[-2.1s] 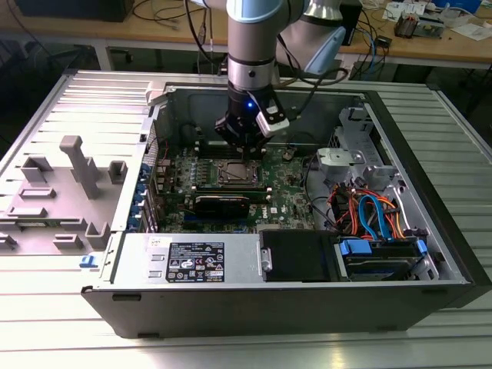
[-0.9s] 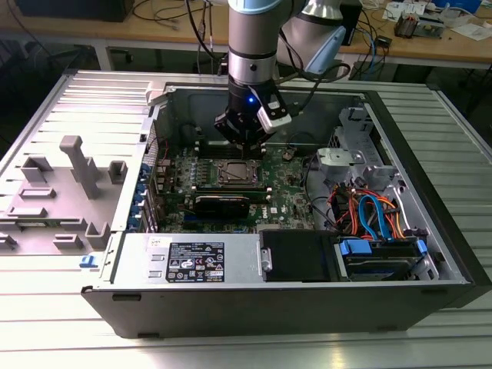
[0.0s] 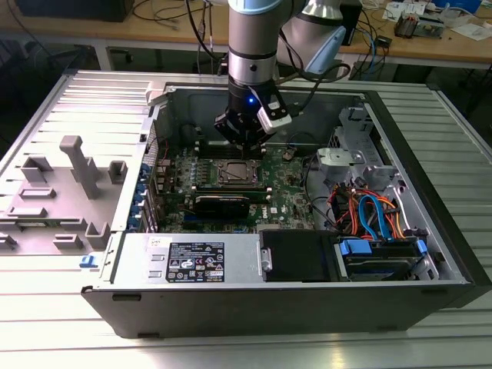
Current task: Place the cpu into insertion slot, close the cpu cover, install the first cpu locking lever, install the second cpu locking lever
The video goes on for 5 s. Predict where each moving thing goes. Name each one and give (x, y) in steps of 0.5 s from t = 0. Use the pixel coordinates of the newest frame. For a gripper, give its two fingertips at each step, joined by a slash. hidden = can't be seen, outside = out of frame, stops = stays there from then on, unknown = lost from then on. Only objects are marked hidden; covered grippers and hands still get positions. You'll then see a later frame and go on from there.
gripper: (246, 157)/(246, 157) (246, 157)/(246, 157) (246, 156)/(246, 156) (246, 156)/(246, 156) (246, 158)/(246, 158) (247, 162)/(246, 162) (247, 163)/(246, 163) stops

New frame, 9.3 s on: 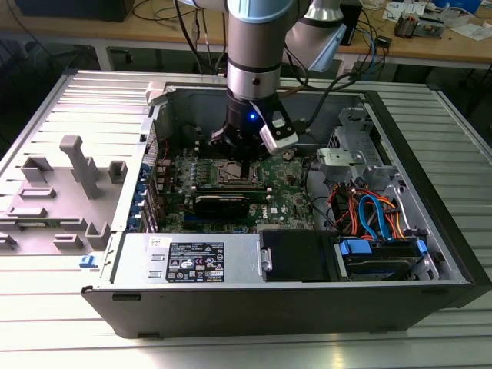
gripper: (245, 174)/(245, 174) (244, 174)/(244, 174) (241, 172)/(241, 172) (240, 174)/(240, 174) (237, 175)/(237, 175) (231, 175)/(230, 175) stops

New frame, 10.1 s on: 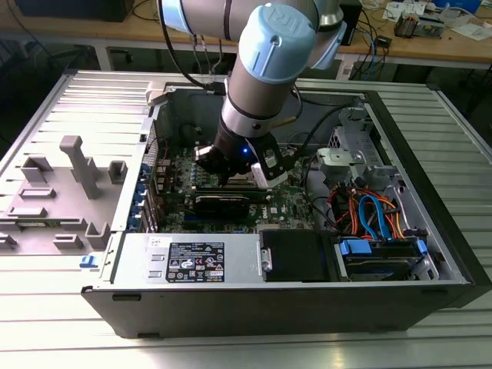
gripper: (223, 181)/(223, 181) (222, 182)/(221, 182) (221, 182)/(220, 182) (218, 182)/(218, 182) stops

